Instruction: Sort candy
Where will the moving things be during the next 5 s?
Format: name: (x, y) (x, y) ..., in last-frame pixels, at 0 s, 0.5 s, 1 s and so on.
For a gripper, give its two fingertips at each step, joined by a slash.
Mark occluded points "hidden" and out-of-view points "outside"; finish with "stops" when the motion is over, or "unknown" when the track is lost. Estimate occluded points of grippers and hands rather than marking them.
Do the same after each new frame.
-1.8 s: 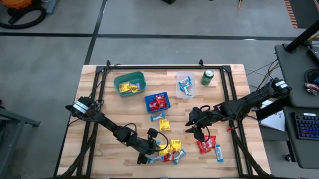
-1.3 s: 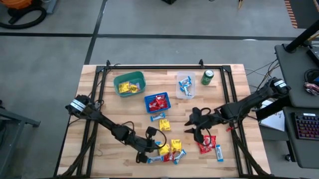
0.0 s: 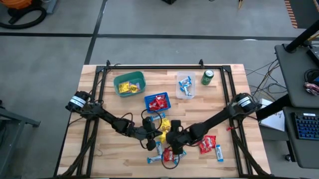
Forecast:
yellow candy packet: (163, 137) (162, 135) (160, 136) (154, 143) (152, 145) (151, 142) (145, 127) (125, 87) (133, 84) (138, 85) (138, 86)
robot's left gripper: (162, 133)/(162, 133) (157, 130)/(157, 130) (152, 129)/(152, 129) (144, 142)/(144, 143) (149, 139)/(149, 148) (152, 142)/(152, 148) (146, 127)/(146, 127) (125, 92)/(125, 92) (130, 83)/(131, 83) (131, 84)/(133, 86) (134, 104)/(135, 107)
robot's right gripper: (168, 141)/(168, 134) (166, 140)/(166, 134) (165, 138)/(165, 138) (156, 144)/(156, 144) (154, 144)/(154, 144) (154, 143)/(154, 143) (152, 128)/(150, 124) (154, 109)/(154, 103) (156, 104)/(156, 99) (156, 104)/(157, 99) (159, 122)/(159, 118)

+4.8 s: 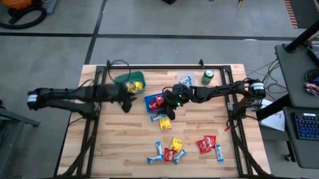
red candy packet: (204, 146) (204, 146) (204, 146) (204, 146) (204, 146) (193, 137) (176, 122) (168, 116) stops
robot's left gripper: (135, 95)/(137, 98) (131, 111)/(133, 115) (134, 114)/(135, 118) (133, 111)/(135, 115) stops
robot's right gripper: (157, 113)/(157, 108) (168, 130)/(171, 126) (197, 134)/(201, 130) (198, 146)/(203, 142) (196, 145)/(200, 142) (192, 141)/(192, 141) (169, 114)/(169, 114) (163, 106)/(163, 106) (168, 113)/(170, 111) (166, 114)/(169, 111) (167, 115)/(169, 113)

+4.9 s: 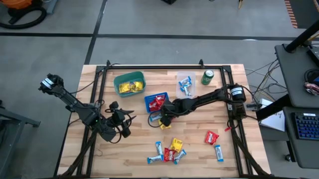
red candy packet: (169, 116) hidden hidden (155, 103) (152, 102) stops
robot's left gripper: (134, 112)/(136, 115) (134, 112)/(136, 116) (134, 112)/(136, 116) (134, 112)/(136, 116) (134, 112)/(136, 116) (135, 113)/(137, 117) (136, 114)/(137, 118) (149, 129)/(150, 136) (163, 131)/(163, 137) (163, 126)/(163, 132) (162, 127)/(163, 129)
robot's right gripper: (166, 115)/(169, 112) (171, 115)/(171, 115) (169, 112)/(169, 112) (155, 96)/(155, 96) (152, 100)/(155, 97) (168, 132)/(169, 129) (200, 142)/(202, 138) (195, 136)/(196, 131) (188, 129)/(189, 123) (189, 131)/(190, 124) (184, 134)/(184, 128)

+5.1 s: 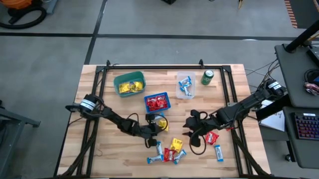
yellow candy packet: (163, 126) (159, 114) (136, 91) (132, 85) (132, 85) (132, 85) (143, 89) (145, 97) (146, 106) (148, 112) (157, 119)
robot's left gripper: (163, 128)/(163, 129) (161, 123)/(161, 123) (137, 91)/(137, 91) (133, 84)/(133, 84) (131, 85)/(131, 85) (128, 86)/(128, 86) (142, 91)/(142, 91) (143, 110)/(143, 110) (146, 113)/(146, 113) (146, 113)/(146, 113) (147, 114)/(146, 119)
robot's right gripper: (183, 134)/(183, 128) (176, 135)/(175, 128) (172, 131)/(171, 124) (169, 132)/(169, 125) (169, 132)/(169, 125) (169, 132)/(169, 125) (166, 125)/(166, 118) (155, 116)/(156, 108) (150, 119)/(150, 112) (150, 115)/(150, 115) (159, 119)/(159, 119)

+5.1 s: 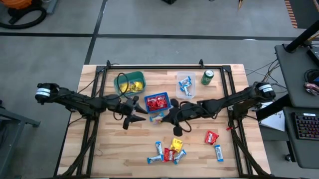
yellow candy packet: (159, 121) (158, 115) (160, 122) (162, 128) (162, 128) (161, 127) (151, 121) (143, 128) (146, 132) (150, 133) (152, 133)
robot's left gripper: (148, 114)/(146, 119) (153, 111)/(153, 118) (160, 116)/(159, 121) (155, 124)/(155, 125) (162, 127)/(161, 134) (162, 130)/(162, 131) (154, 123)/(154, 123) (139, 130)/(139, 130) (146, 134)/(146, 134) (150, 136)/(150, 136) (149, 130)/(147, 134)
robot's right gripper: (161, 120)/(161, 120) (161, 115)/(161, 115) (159, 114)/(159, 114) (162, 119)/(162, 119) (167, 123)/(167, 123) (167, 124)/(167, 124) (165, 124)/(165, 124) (151, 126)/(151, 126) (151, 133)/(150, 126) (152, 138)/(149, 130) (153, 133)/(153, 133)

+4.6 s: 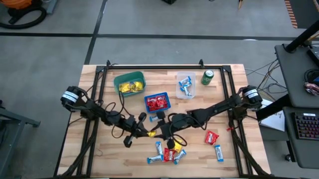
yellow candy packet: (151, 134) (153, 130) (155, 118) (155, 118) (152, 114) (147, 107) (133, 88) (129, 82) (127, 82) (127, 84) (127, 86)
robot's left gripper: (151, 136)/(151, 136) (147, 126)/(144, 132) (150, 118)/(149, 126) (151, 114)/(152, 121) (153, 116)/(153, 118) (147, 107)/(147, 107) (134, 88)/(134, 88) (126, 83)/(126, 83) (125, 86)/(125, 86) (124, 86)/(126, 86) (113, 78)/(117, 79)
robot's right gripper: (151, 136)/(150, 132) (154, 132)/(154, 132) (154, 119)/(154, 119) (154, 119)/(154, 119) (154, 119)/(154, 119) (155, 114)/(155, 109) (155, 114)/(156, 107) (155, 113)/(156, 107) (156, 114)/(157, 107) (157, 113)/(158, 107) (164, 98)/(167, 93)

